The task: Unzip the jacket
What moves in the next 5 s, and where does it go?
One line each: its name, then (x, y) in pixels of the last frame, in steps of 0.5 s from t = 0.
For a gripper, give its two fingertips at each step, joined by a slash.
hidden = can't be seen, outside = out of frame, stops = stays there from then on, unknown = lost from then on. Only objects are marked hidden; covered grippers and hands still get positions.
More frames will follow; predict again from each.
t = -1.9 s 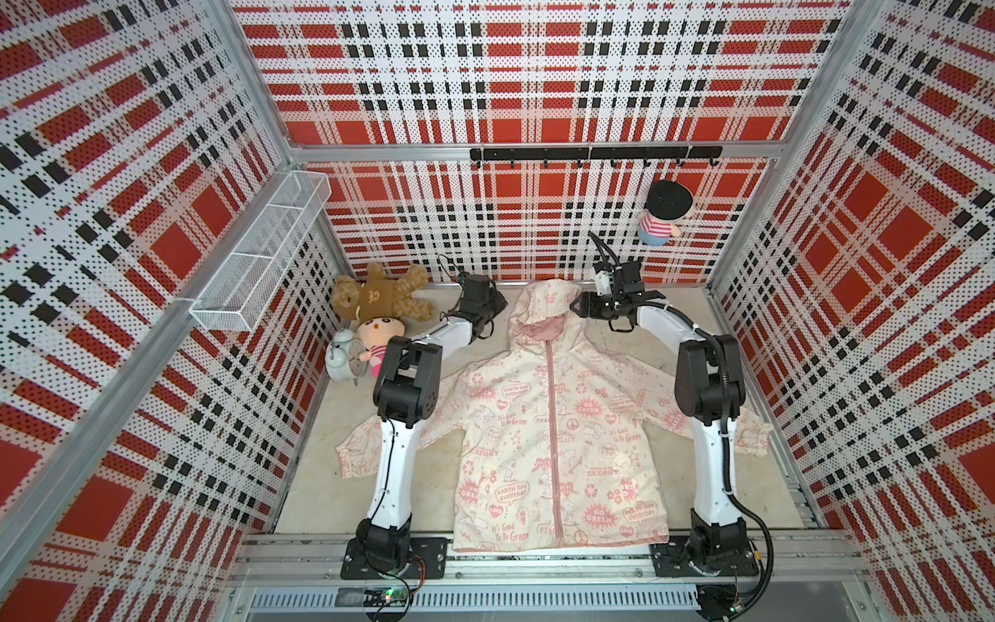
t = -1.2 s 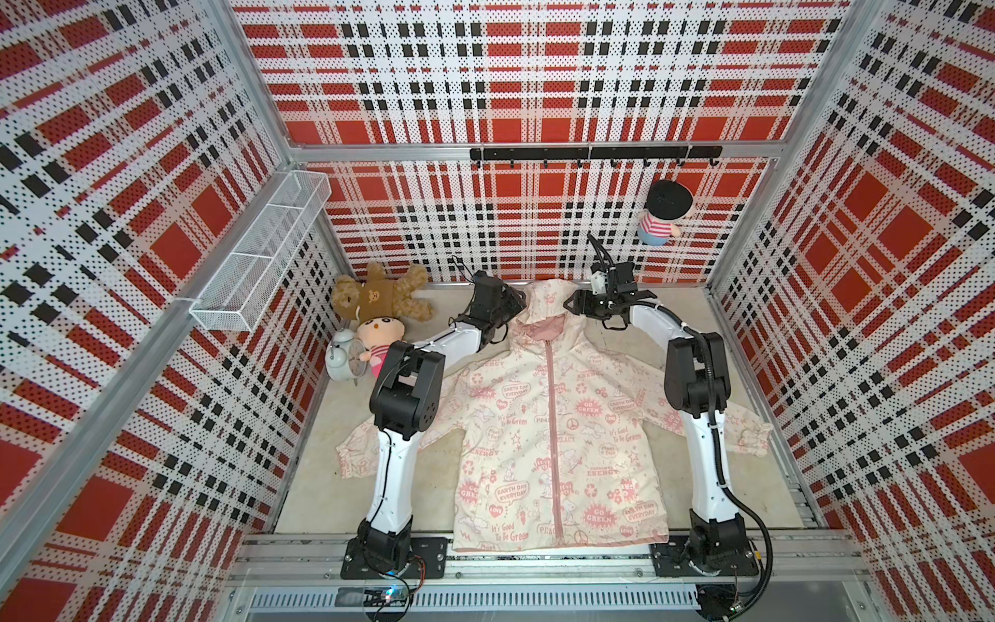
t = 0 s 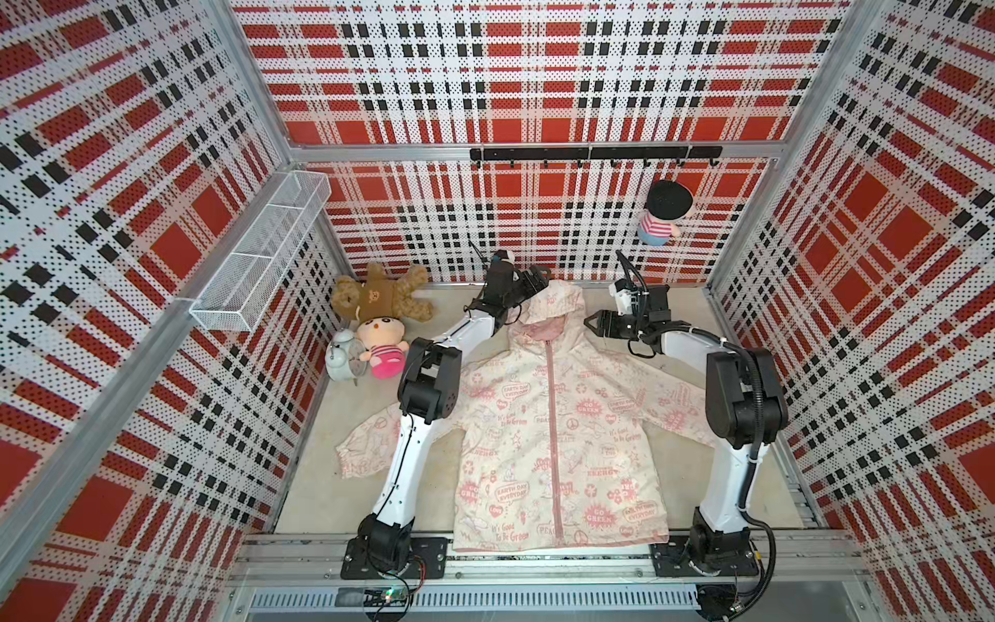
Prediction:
robot's left gripper: (529, 283)/(549, 270) (525, 304)/(546, 322) (527, 337)/(536, 360) (538, 332)/(544, 355) (543, 335)/(546, 350) (546, 340)/(548, 352) (548, 348)/(548, 349) (545, 327)/(546, 328) (541, 346)/(542, 347) (544, 341)/(544, 343) (538, 335)/(539, 337)
robot's right gripper: (585, 321)/(600, 323) (591, 319)/(607, 313) (587, 322)/(602, 313) (582, 328)/(598, 319) (579, 332)/(595, 323) (579, 330)/(594, 321) (580, 328)/(594, 319) (584, 327)/(599, 318) (578, 332)/(593, 321) (555, 342)/(563, 327) (560, 348)/(570, 335)

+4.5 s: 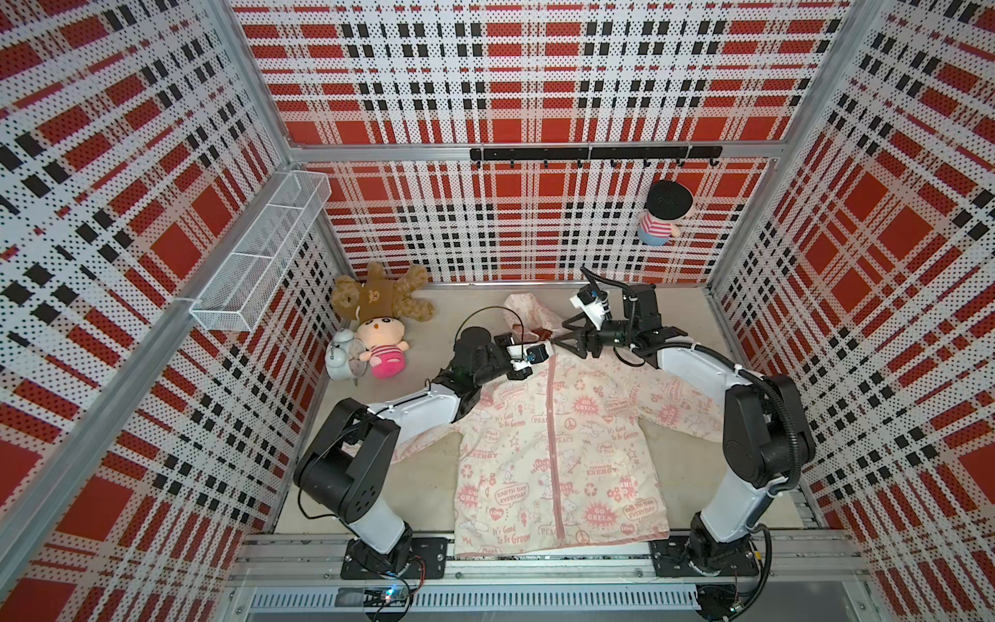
pink and white hooded jacket: (554, 434) (554, 434) (554, 434) (554, 433) (554, 432) (553, 419) (550, 401) stops
robot's left gripper: (544, 342)/(544, 343) (538, 335)/(539, 337) (540, 332)/(541, 333) (540, 330)/(541, 332) (540, 329)/(541, 330) (538, 287)/(539, 288) (540, 308)/(541, 309) (541, 312)/(542, 313) stops
robot's right gripper: (556, 340)/(564, 325) (560, 349)/(570, 336) (549, 332)/(555, 327) (549, 325)/(554, 323) (546, 324)/(550, 322) (561, 315)/(565, 314) (559, 310)/(564, 309) (547, 308)/(552, 306) (544, 316)/(547, 315) stops

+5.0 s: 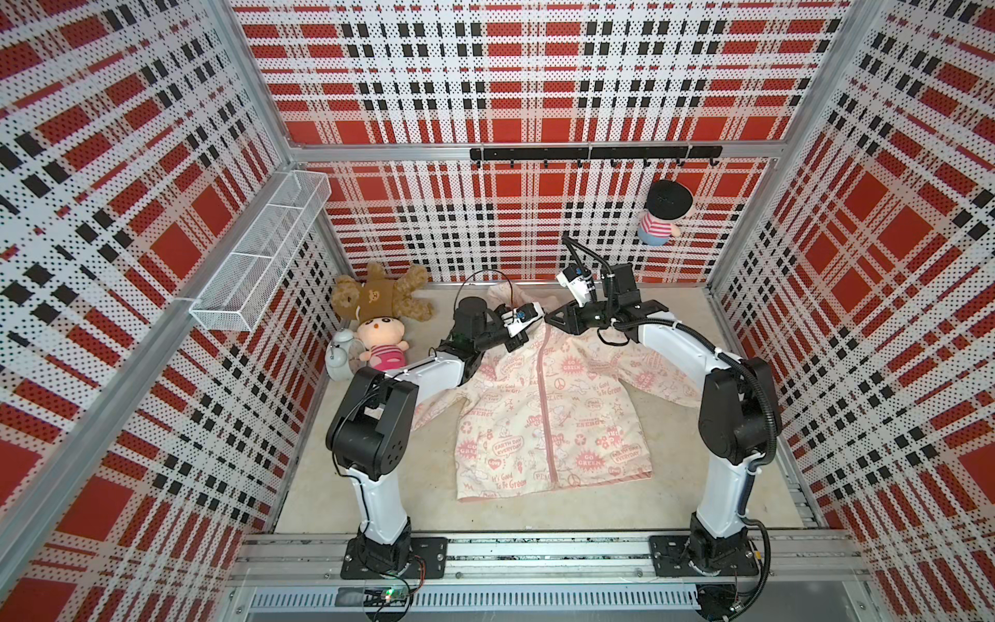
robot's left gripper: (540, 316)/(541, 318) (540, 316)/(541, 317) (540, 316)/(541, 317) (539, 316)/(540, 317) (536, 310)/(537, 311) (530, 284)/(531, 285) (525, 277)/(526, 278) (511, 275)/(512, 275) (490, 272)/(521, 286) (475, 289)/(507, 288) (493, 327)/(523, 324)
robot's right gripper: (545, 319)/(550, 317) (544, 313)/(548, 311) (543, 315)/(546, 313) (544, 316)/(545, 315) (547, 312)/(547, 312) (549, 315)/(549, 315) (547, 347)/(548, 347) (549, 390)/(550, 390) (547, 342)/(552, 341) (546, 344)/(554, 345) (536, 348)/(544, 349)

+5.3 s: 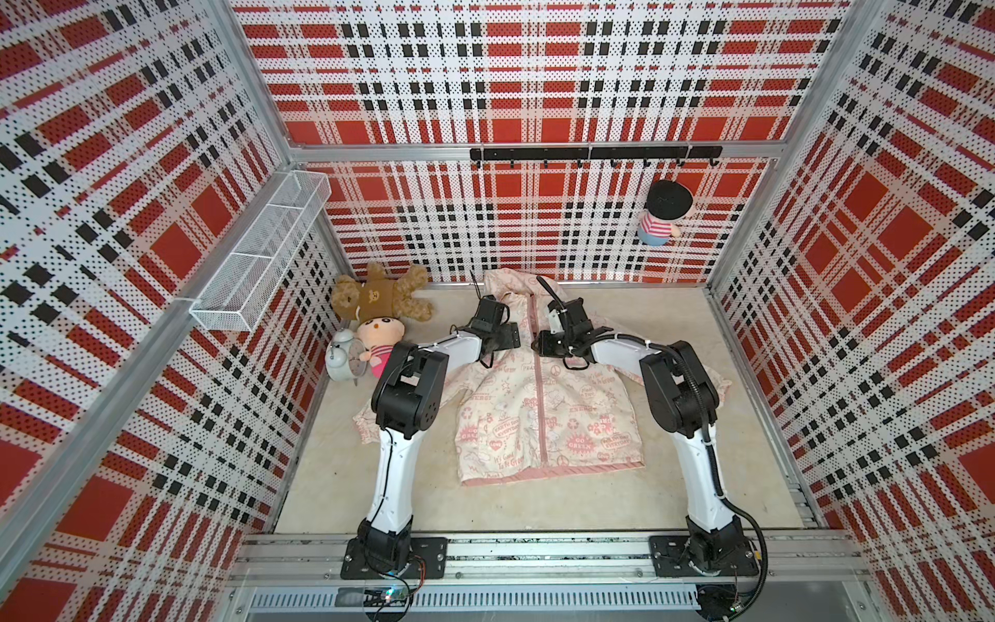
robot's left gripper: (490, 338)/(516, 334) (488, 338)/(512, 333) (495, 328)/(515, 323) (525, 317)/(532, 313) (527, 327)/(532, 324) (526, 327)/(529, 325) (533, 320)/(534, 319) (538, 321)/(538, 321) (538, 332)/(539, 332) stops

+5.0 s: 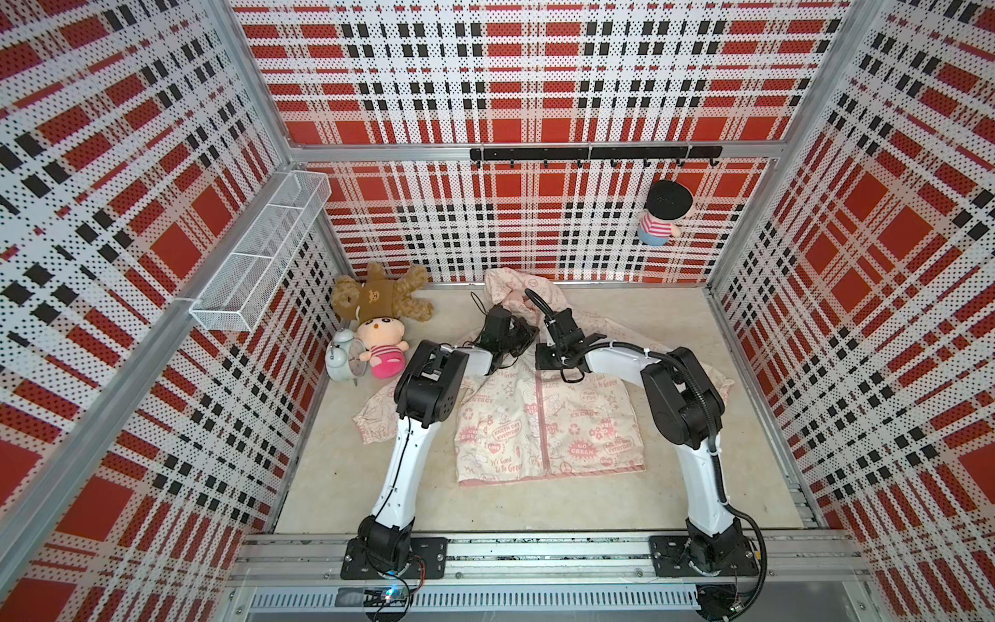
robot's left gripper: (536, 330)/(537, 330) (513, 332)/(528, 319) (521, 340)/(543, 333) (517, 354)/(535, 348) (528, 350)/(542, 345) (533, 350)/(535, 349) (536, 340)/(537, 340) (526, 338)/(526, 338) (512, 322)/(513, 321) (507, 317)/(508, 317) (504, 317)/(505, 316)
robot's right gripper: (539, 360)/(540, 360) (543, 360)/(544, 360) (541, 354)/(542, 354) (543, 356)/(543, 356) (543, 355)/(543, 355) (543, 355)/(544, 355) (545, 352)/(546, 352) (540, 352)/(541, 352) (538, 360)/(539, 360) (539, 382)/(539, 382) (537, 408)/(538, 408)

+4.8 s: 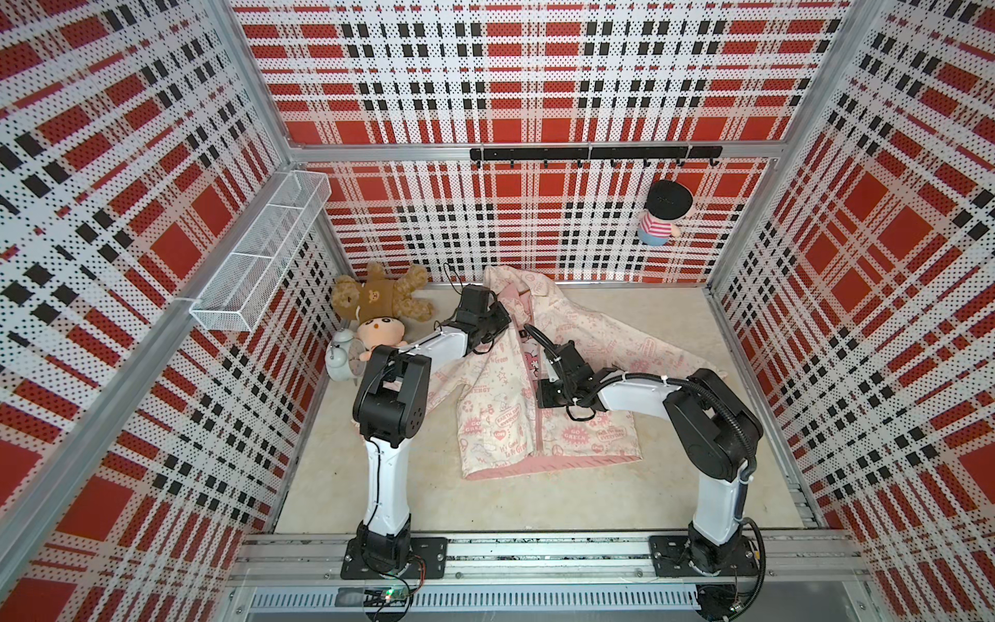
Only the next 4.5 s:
robot's left gripper: (506, 317)/(507, 317) (501, 316)/(501, 315) (499, 323)/(500, 323) (498, 331)/(499, 331) (474, 314)/(499, 300) (470, 415)/(494, 402) (464, 447)/(489, 430) (463, 460)/(486, 442) (458, 473)/(481, 452) (463, 483)/(482, 469)
robot's right gripper: (537, 397)/(538, 397) (535, 432)/(536, 432) (539, 458)/(540, 458) (545, 466)/(545, 466) (554, 470)/(570, 467) (592, 443)/(617, 444) (622, 434)/(652, 442) (634, 450)/(658, 462) (637, 451)/(648, 456) (649, 455)/(650, 455)

